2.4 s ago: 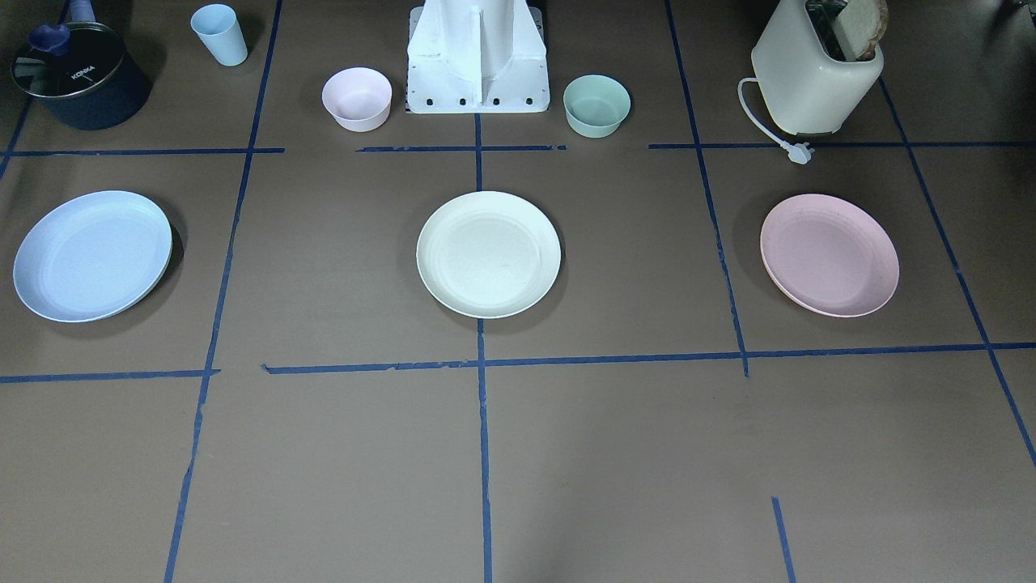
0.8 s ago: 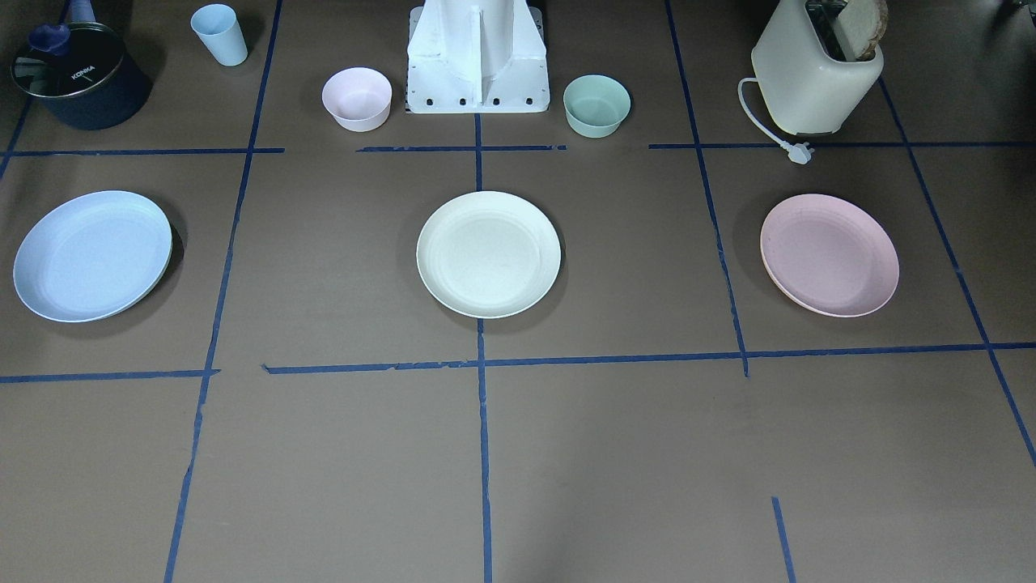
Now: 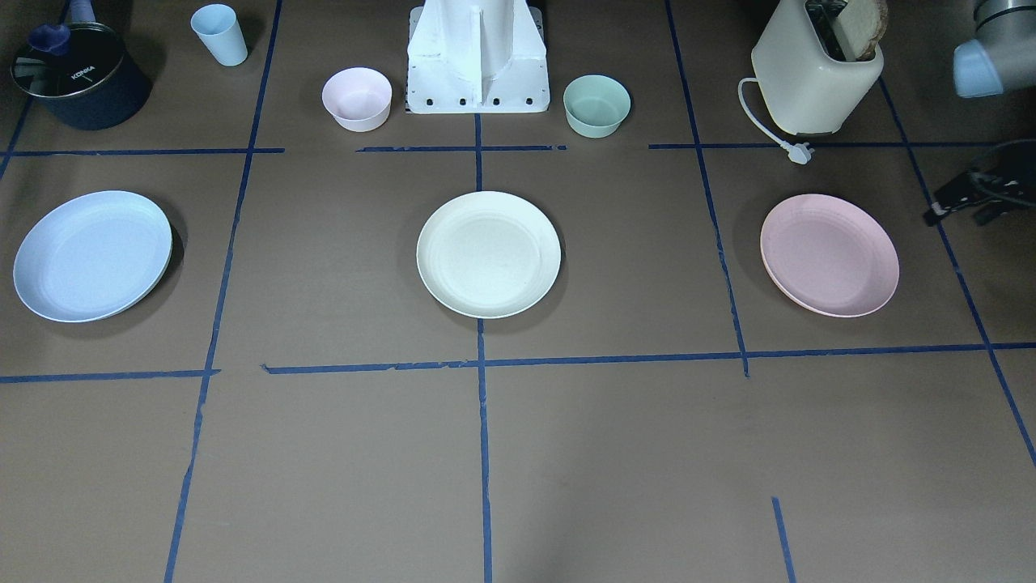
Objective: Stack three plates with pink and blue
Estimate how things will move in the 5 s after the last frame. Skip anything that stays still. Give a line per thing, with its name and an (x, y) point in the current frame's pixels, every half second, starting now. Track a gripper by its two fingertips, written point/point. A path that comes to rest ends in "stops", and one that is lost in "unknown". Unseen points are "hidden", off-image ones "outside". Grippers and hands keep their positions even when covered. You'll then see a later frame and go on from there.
pink plate: (829, 254) (829, 254) (829, 254) (826, 251) (823, 247) (834, 241) (841, 237) (801, 254) (688, 253) (575, 252) (487, 251)
robot's left gripper: (977, 222)/(929, 222) (923, 238)/(878, 240) (900, 240)/(857, 242) (884, 241)/(864, 242) (877, 239)/(872, 239) (879, 231)/(877, 231) (903, 220)/(901, 220) (820, 237)/(818, 237) (631, 229)/(628, 230) (563, 220)/(561, 220) (572, 215)/(545, 220)

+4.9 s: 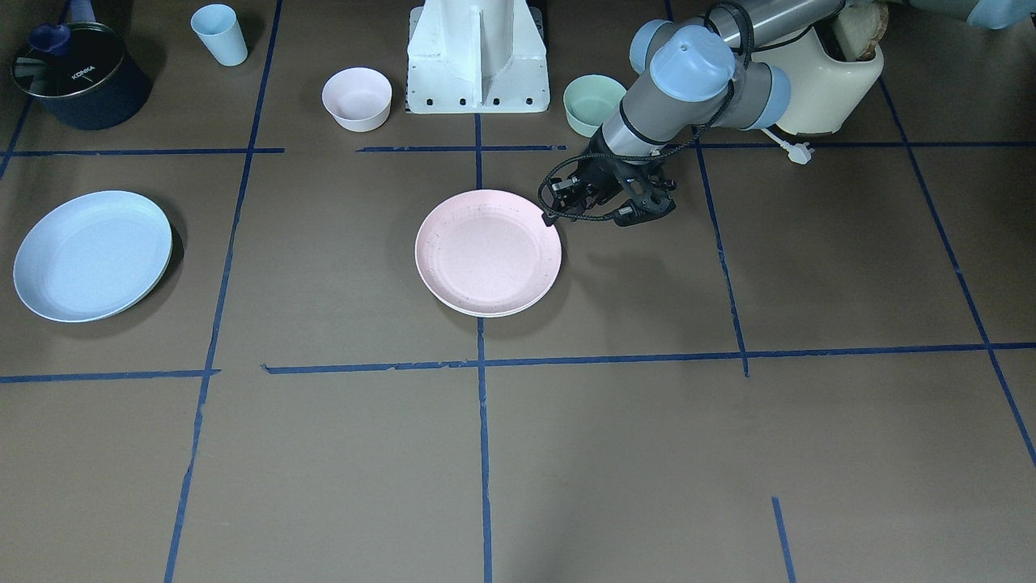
light blue plate: (92, 256) (92, 256) (92, 256) (92, 256) (92, 256) (94, 257) (102, 260) (110, 263) (164, 279) (259, 287) (402, 269)
robot's left gripper: (569, 217)/(548, 221) (585, 207)/(541, 215) (613, 193)/(564, 201) (651, 166)/(597, 173) (662, 167)/(608, 174) (668, 166)/(614, 172) (669, 165)/(615, 172) (677, 168)/(623, 176) (737, 187)/(678, 190) (833, 209)/(767, 206) (902, 231)/(836, 224)
robot's right gripper: outside outside outside (28, 262)/outside (57, 263)/(4, 265) (54, 267)/(28, 268) (46, 266)/(43, 266) (52, 262)/(49, 262) (71, 270)/(68, 270) (195, 293)/(192, 294) (345, 272)/(343, 272)

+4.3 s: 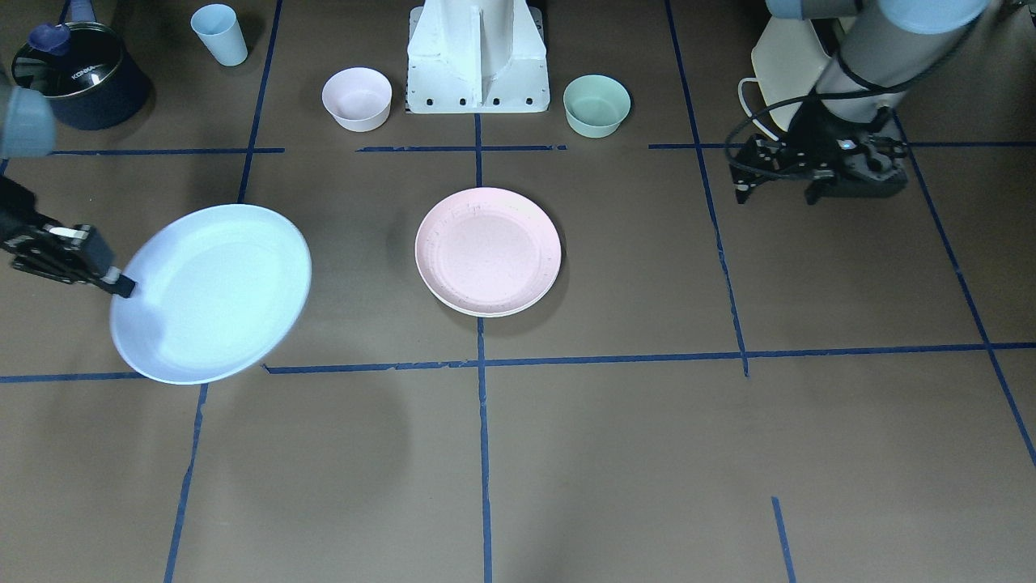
light blue plate: (210, 293) (353, 275) (454, 261) (468, 255) (481, 250) stops
robot's left gripper: (802, 200)/(739, 199) (882, 225)/(816, 219) (917, 233)/(850, 227) (921, 231)/(855, 225) (921, 230)/(855, 224) (922, 230)/(857, 224) (988, 230)/(919, 221) outside outside outside outside
robot's right gripper: (137, 289)/(135, 289) (301, 284)/(299, 284) (394, 253)/(392, 253) (415, 242)/(412, 243) (421, 236)/(417, 237) (435, 223)/(397, 229) (371, 231)/(312, 236) (192, 273)/(117, 285) (49, 272)/outside outside outside

